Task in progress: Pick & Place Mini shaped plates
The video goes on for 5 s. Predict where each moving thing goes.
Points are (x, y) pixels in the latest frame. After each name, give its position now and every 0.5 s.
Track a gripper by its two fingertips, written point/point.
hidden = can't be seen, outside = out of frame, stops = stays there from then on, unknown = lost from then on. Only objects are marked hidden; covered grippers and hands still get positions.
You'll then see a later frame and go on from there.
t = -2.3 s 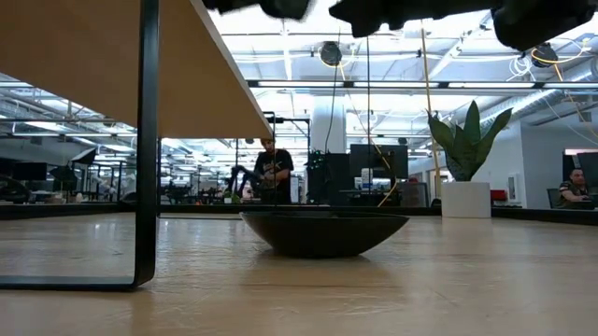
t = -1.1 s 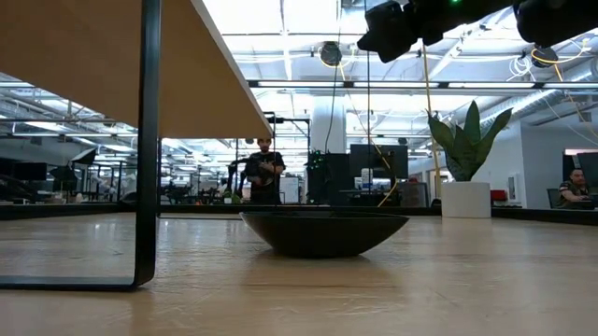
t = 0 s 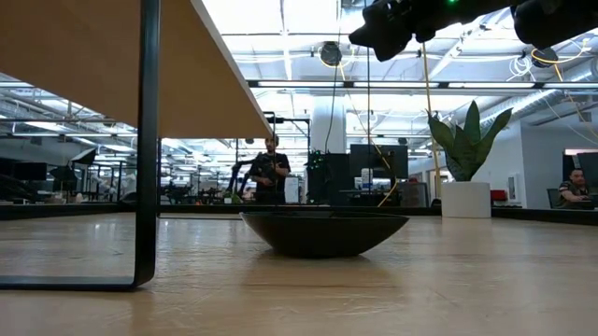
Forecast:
black oval bowl: (324, 233) (324, 233) (324, 233) (327, 233) (344, 230) (353, 227) hidden hidden hidden hidden hidden
small black shaped plate: hidden hidden hidden hidden hidden hidden hidden hidden (357, 74) (323, 57) (307, 37)
robot's left gripper: outside (74, 4)/outside outside outside outside outside outside (185, 7)/outside (251, 3)/outside (273, 12)/outside (282, 20)/(290, 3)
robot's right gripper: (356, 38)/(371, 30) (355, 41)/(370, 34) outside/(310, 6) (302, 155)/(314, 167) (343, 214)/(352, 213) (368, 214)/(376, 207) (383, 218)/(384, 217) (372, 79)/(372, 79) (386, 56)/(386, 56) outside (324, 3)/(324, 3)

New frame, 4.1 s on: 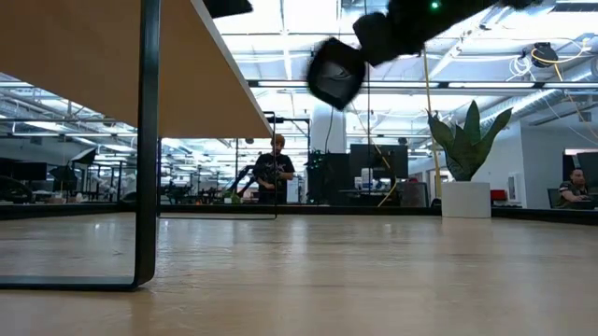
small black shaped plate: (336, 74) (320, 53) (304, 33) (294, 21) hidden hidden hidden hidden hidden hidden hidden
robot's left gripper: (263, 10)/outside (273, 11)/outside (286, 25)/(295, 10) (281, 2)/(282, 1) outside outside (98, 2)/outside outside outside outside (127, 15)/outside
robot's right gripper: (361, 55)/(361, 55) (331, 0)/(331, 0) (324, 4)/(324, 4) (320, 15)/(321, 15) (323, 40)/(336, 41) (323, 36)/(336, 38) (323, 35)/(336, 37) (333, 21)/(344, 25) outside outside outside

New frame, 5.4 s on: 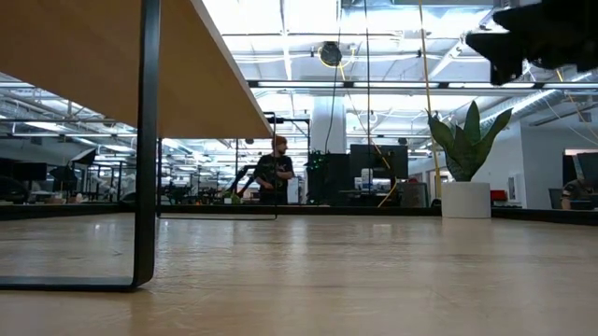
robot's right gripper: (490, 9)/(469, 30) (501, 40)/(478, 56) (535, 49)/(501, 65) (535, 64)/(501, 76) stops

